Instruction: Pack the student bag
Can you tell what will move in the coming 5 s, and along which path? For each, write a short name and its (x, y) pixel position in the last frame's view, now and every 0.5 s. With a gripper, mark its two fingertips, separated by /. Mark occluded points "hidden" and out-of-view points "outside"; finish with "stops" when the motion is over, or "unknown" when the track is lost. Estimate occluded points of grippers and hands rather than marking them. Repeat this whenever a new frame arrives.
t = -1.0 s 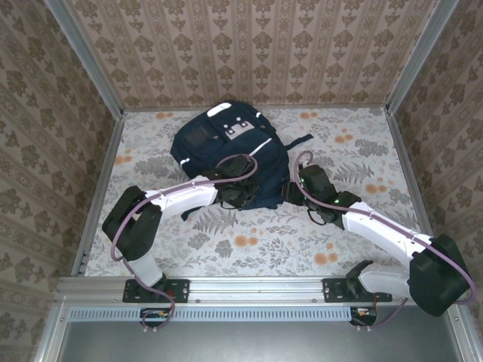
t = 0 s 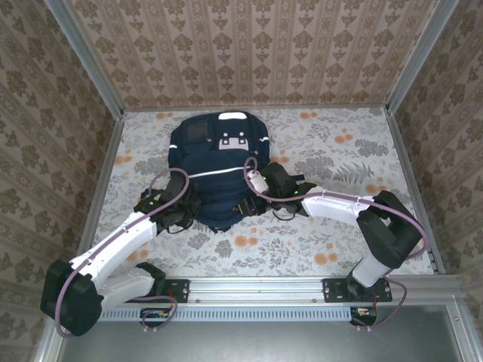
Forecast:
robot's left gripper: (195, 208)/(195, 208) (195, 208)/(195, 208) (196, 209)/(196, 209) (196, 209)/(196, 209) (186, 205)/(186, 205) (173, 204)/(173, 204) (219, 211)/(227, 200) (245, 207)/(254, 190) (241, 197)/(241, 197) (219, 205)/(219, 205) (220, 202)/(220, 202)
robot's right gripper: (240, 207)/(247, 203) (234, 212)/(243, 206) (233, 214)/(243, 206) (242, 208)/(242, 207) (262, 196)/(263, 195) (275, 180)/(276, 180) (267, 185)/(267, 185) (268, 189)/(269, 189) (265, 191)/(265, 191) (263, 184)/(263, 183) (266, 178)/(267, 178)

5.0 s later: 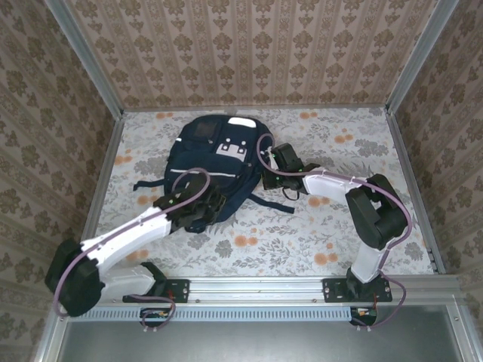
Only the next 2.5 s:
navy blue backpack: (216, 168) (242, 158) stops
robot's left gripper: (221, 202)/(221, 202) (261, 187)/(266, 181) (247, 174)/(266, 160) (149, 173)/(172, 158) (136, 182)/(163, 177) (142, 176)/(168, 173)
robot's right gripper: (266, 177)/(267, 177) (285, 156)/(293, 157) (292, 145)/(318, 147) (322, 163)/(352, 166) (333, 168)/(361, 171) (328, 169)/(354, 171)

